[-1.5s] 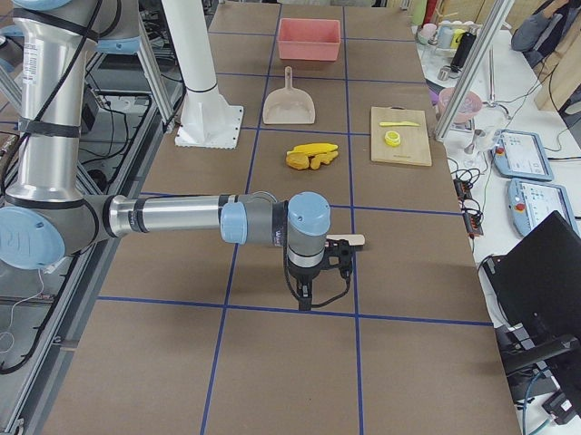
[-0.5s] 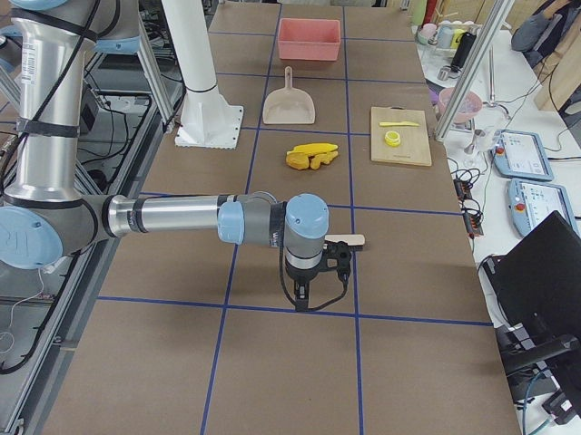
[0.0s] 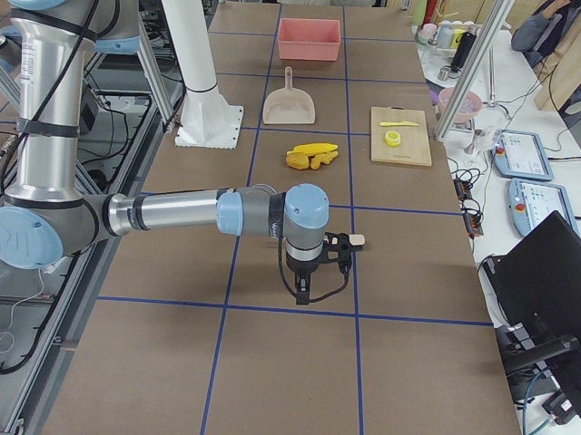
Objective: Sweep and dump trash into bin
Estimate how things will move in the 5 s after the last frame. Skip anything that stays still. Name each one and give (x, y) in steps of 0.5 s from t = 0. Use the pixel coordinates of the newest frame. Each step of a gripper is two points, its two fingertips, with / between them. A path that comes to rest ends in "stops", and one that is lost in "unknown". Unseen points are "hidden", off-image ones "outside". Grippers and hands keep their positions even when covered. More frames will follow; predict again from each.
beige hand brush: (328, 240) (328, 240) (328, 240) (328, 240) (328, 240) (328, 240) (329, 239) (331, 238) (333, 236) (338, 230) (342, 224)
robot's left gripper: outside outside/(318, 0) outside/(319, 0) outside/(319, 0) outside outside outside outside outside (348, 6)/(337, 15) (334, 38)/(318, 46)
robot's right gripper: (301, 268)/(302, 300) (305, 265)/(305, 297) (311, 243)/(310, 272) (309, 223)/(309, 248) (299, 224)/(299, 247) (300, 229)/(301, 251) (301, 232)/(302, 253) (301, 240)/(301, 246) (307, 234)/(307, 240) (316, 225)/(316, 231) (315, 221)/(314, 228)

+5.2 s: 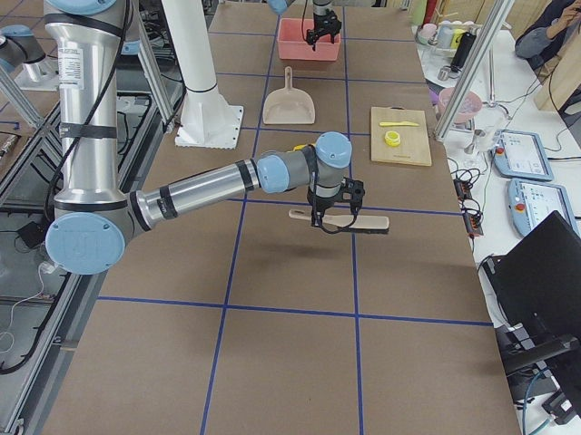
beige hand brush: (344, 222) (337, 208) (330, 194) (322, 180) (313, 170) (310, 166) (307, 162) (305, 161) (301, 163) stops
beige dustpan: (289, 103) (289, 103) (289, 103) (289, 103) (289, 103) (291, 103) (293, 102) (296, 105) (299, 112) (303, 119) (307, 121)
robot's left gripper: (328, 48)/(311, 55) (315, 69)/(297, 72) (304, 76)/(286, 77) (299, 82)/(281, 82) (300, 86)/(282, 86) (299, 87)/(283, 87) (293, 87)/(287, 87) (295, 84)/(288, 84) (299, 93)/(293, 93) (302, 101)/(295, 101) (305, 102)/(299, 102)
robot's right gripper: (316, 217)/(315, 224) (313, 199)/(312, 206) (301, 182)/(300, 190) (294, 176)/(293, 184) (283, 170)/(283, 178) (277, 167)/(277, 174) (282, 156)/(282, 163) (280, 153)/(280, 159) (277, 155)/(277, 162) (273, 164)/(273, 170) (274, 167)/(275, 174)

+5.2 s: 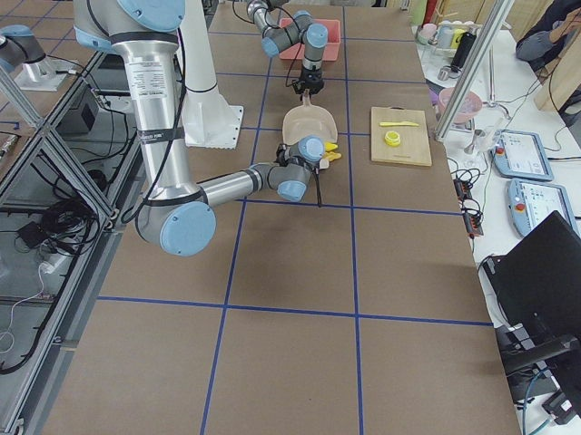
beige hand brush: (298, 163) (302, 150) (307, 137) (310, 133) (312, 128) (318, 125) (328, 125) (344, 147) (361, 178) (354, 204) (335, 226)
beige dustpan: (309, 122) (310, 123) (311, 124) (311, 125) (311, 126) (312, 127) (313, 129) (316, 126) (322, 120) (346, 84) (348, 58)
yellow corn cob: (315, 148) (318, 139) (321, 131) (320, 133) (318, 136) (317, 138) (319, 140) (323, 135) (328, 124) (353, 87) (355, 59)
brown toy potato: hidden hidden (295, 127) (295, 131) (294, 134) (295, 137) (297, 138) (299, 132) (302, 122) (327, 88) (332, 62)
tan ginger root: (327, 158) hidden hidden hidden hidden (324, 141) (325, 143) (327, 134) (328, 122) hidden hidden
robot's left gripper: (306, 103)/(299, 103) (307, 105)/(301, 105) (307, 105)/(301, 105) (307, 106)/(301, 106) (308, 107)/(301, 107) (309, 111)/(302, 110) (310, 113)/(303, 113) (311, 114)/(304, 114) (314, 106)/(307, 107) (332, 72)/(325, 74) (330, 45)/(324, 47)
robot's right gripper: (275, 164)/(276, 170) (282, 151)/(283, 157) (285, 135)/(285, 140) (285, 122)/(285, 128) (287, 120)/(287, 126) (295, 121)/(295, 127) (302, 118)/(301, 124) (325, 129)/(323, 136) (333, 174)/(332, 181) (328, 203)/(328, 210) (309, 213)/(310, 220)

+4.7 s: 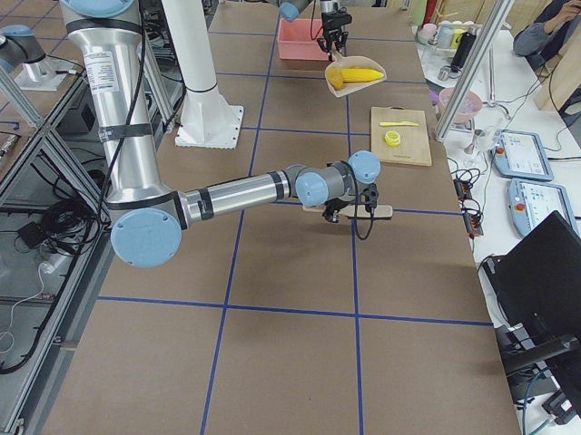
beige hand brush: (351, 211) (328, 232) (305, 254) (283, 273) (266, 287) (269, 289) stops
beige dustpan: (353, 73) (346, 51) (338, 29) (329, 14) (318, 6) (306, 9) (295, 13) (284, 14) (277, 14) (275, 12) (281, 11)
yellow corn cob: (360, 75) (352, 52) (344, 29) (335, 12) (325, 3) (312, 8) (300, 12) (294, 15) (297, 23) (303, 39) (301, 39)
brown toy potato: (335, 78) (331, 55) (326, 32) (319, 14) (311, 3) (305, 9) (298, 15) (294, 20) (294, 27) (297, 37) (308, 37)
tan ginger root: hidden hidden hidden hidden hidden hidden hidden hidden (293, 19) (315, 41) hidden
robot's left gripper: (335, 63)/(328, 65) (324, 38)/(318, 40) (313, 18)/(308, 20) (301, 7)/(298, 9) (287, 1)/(284, 2) (274, 1)/(272, 2) (265, 6)/(264, 7) (259, 6)/(258, 7) (252, 1)/(251, 2) outside outside
robot's right gripper: (325, 208)/(324, 215) (302, 220)/(303, 227) (280, 246)/(281, 253) (252, 275)/(252, 283) (239, 286)/(238, 294) (243, 286)/(242, 294) (246, 289)/(245, 297) (247, 289)/(246, 298) (260, 274)/(258, 298) (293, 267)/(291, 295) (321, 264)/(321, 293)

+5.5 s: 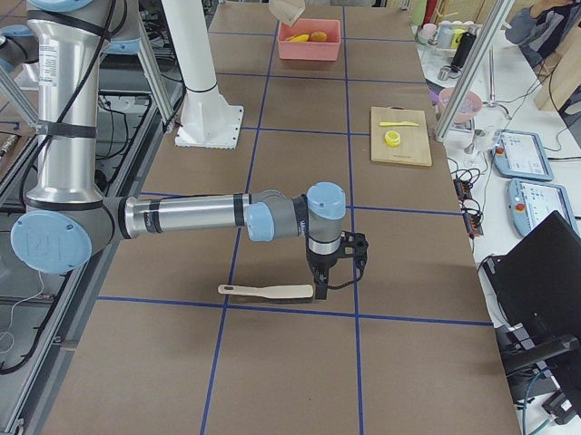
beige dustpan: (286, 9) (297, 20) (308, 30) (316, 44) (316, 65) (316, 86) (317, 94) stops
robot's left gripper: outside outside (299, 1)/(294, 3) (300, 30)/(294, 31) (306, 57)/(299, 58) (310, 74)/(304, 75) (313, 80)/(307, 81) (315, 82)/(306, 83) (320, 77)/(302, 79) (328, 61)/(310, 64) (338, 33)/(325, 39)

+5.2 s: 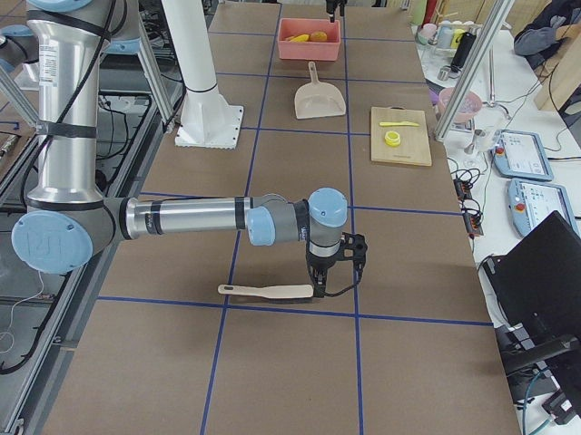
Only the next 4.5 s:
robot's left gripper: (338, 21)/(329, 27) outside/(327, 4) outside/(312, 0) outside outside/(318, 1) stops

